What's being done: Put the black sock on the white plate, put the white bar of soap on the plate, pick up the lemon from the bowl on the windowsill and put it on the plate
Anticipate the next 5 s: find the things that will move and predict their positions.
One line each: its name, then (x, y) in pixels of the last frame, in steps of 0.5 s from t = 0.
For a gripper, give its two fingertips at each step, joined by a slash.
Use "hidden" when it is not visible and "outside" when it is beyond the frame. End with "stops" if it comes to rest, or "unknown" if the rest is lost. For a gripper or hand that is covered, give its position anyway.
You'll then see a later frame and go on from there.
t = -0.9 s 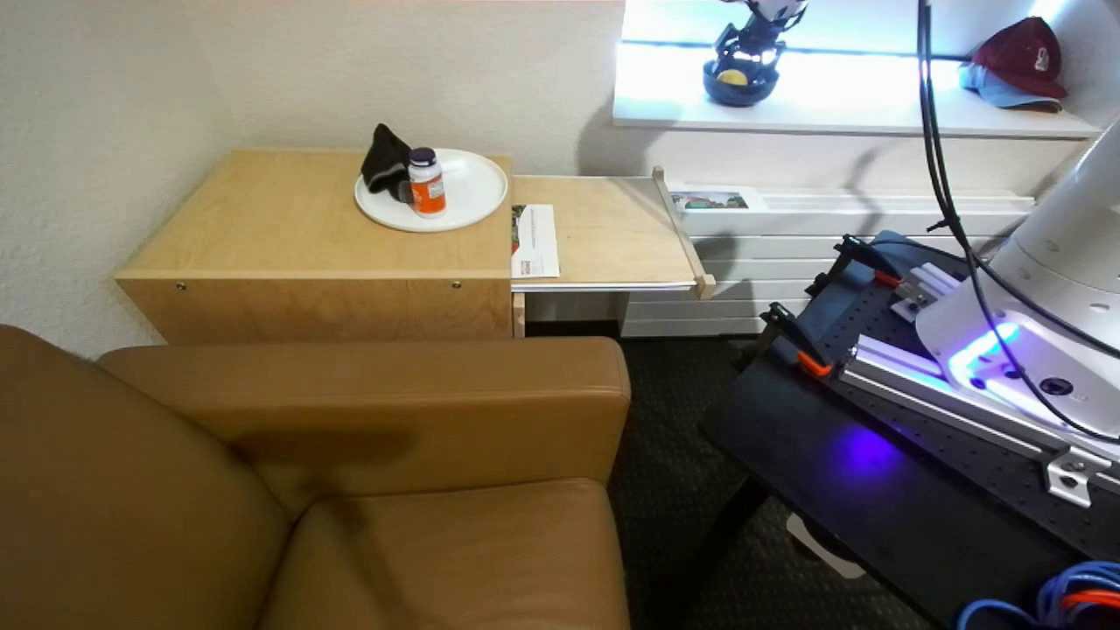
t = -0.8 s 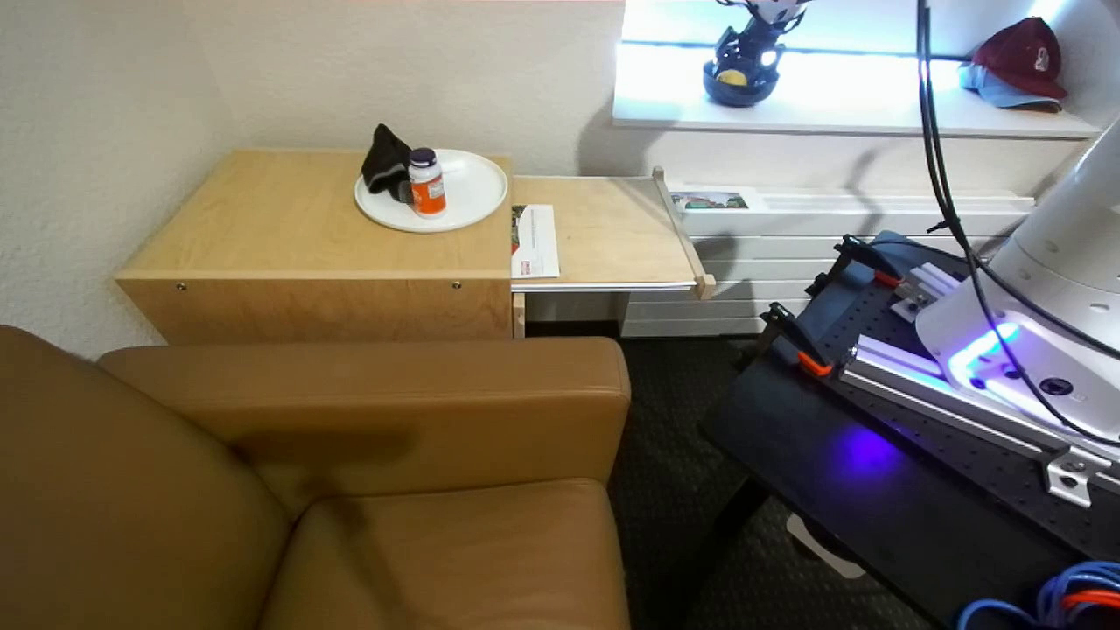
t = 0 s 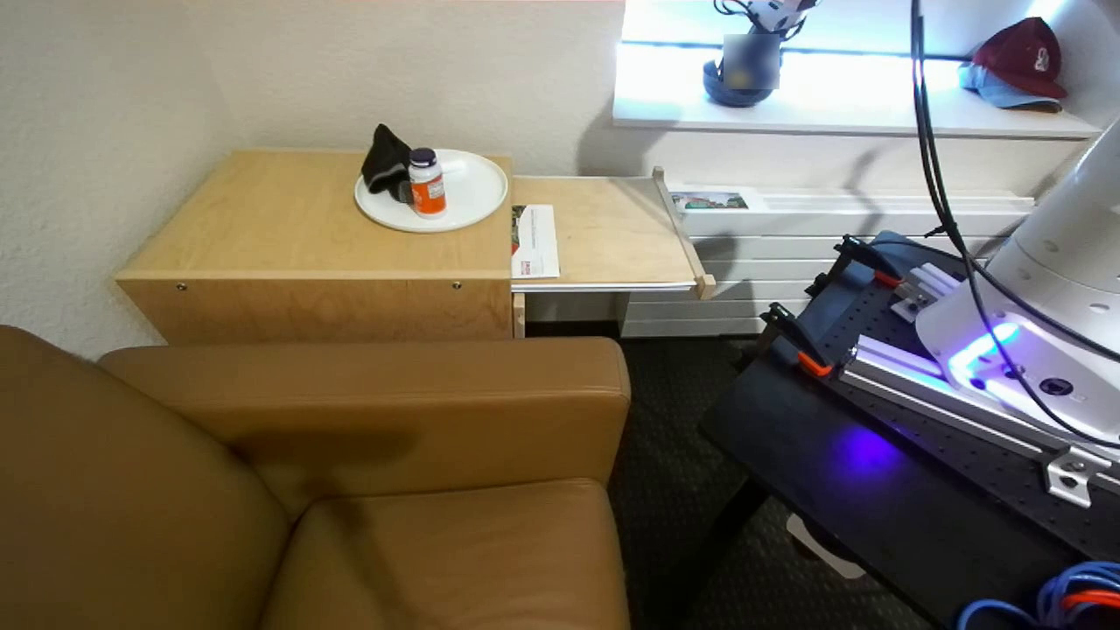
yellow lemon: (740, 77) (763, 57) (815, 14) (806, 28) (765, 30) (731, 18) (697, 7) (599, 51) (579, 75) (537, 110) (516, 125)
gripper: (721, 88)/(747, 94) (750, 61)/(775, 65) (806, 21)/(823, 24) (804, 37)/(814, 39) (767, 40)/(771, 37) (724, 15)/(715, 9) (708, 15)/(694, 8) (616, 67)/(594, 53) (601, 89)/(584, 73) (534, 132)/(525, 108) (522, 148)/(517, 124)

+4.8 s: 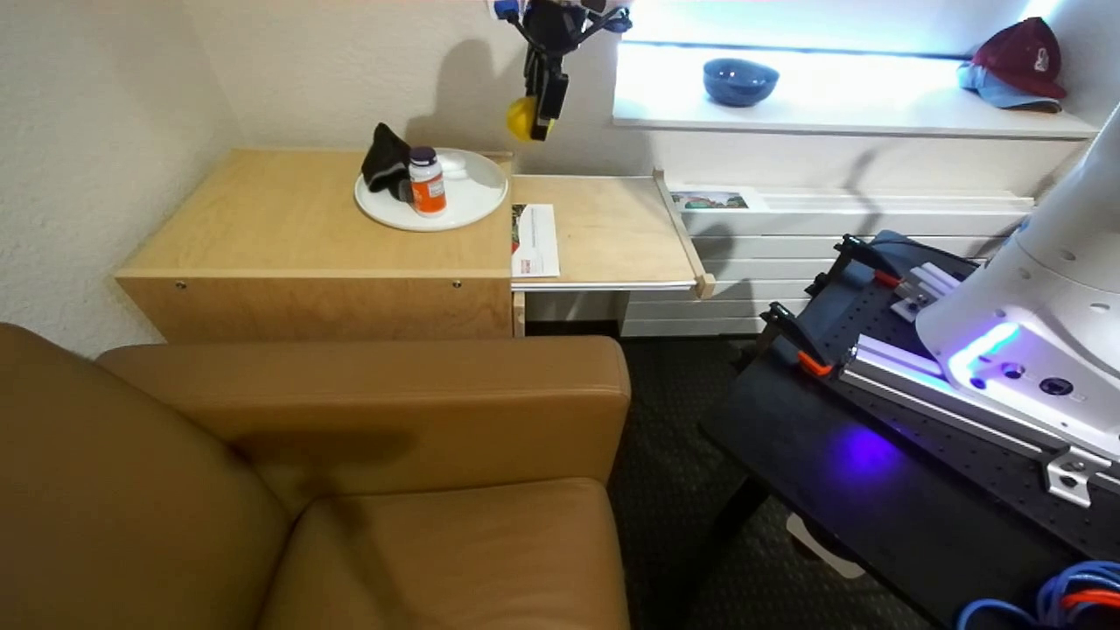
yellow lemon: (530, 119) (494, 135) (480, 151) (472, 162) (465, 166) (467, 167) (475, 175) stops
gripper: (536, 136)/(528, 113) (488, 153)/(492, 131) (485, 164)/(490, 144) (465, 172)/(479, 157) (457, 176)/(475, 161) (462, 176)/(478, 160) (467, 187)/(483, 172) (471, 181)/(491, 163) (447, 112)/(472, 104) outside unknown

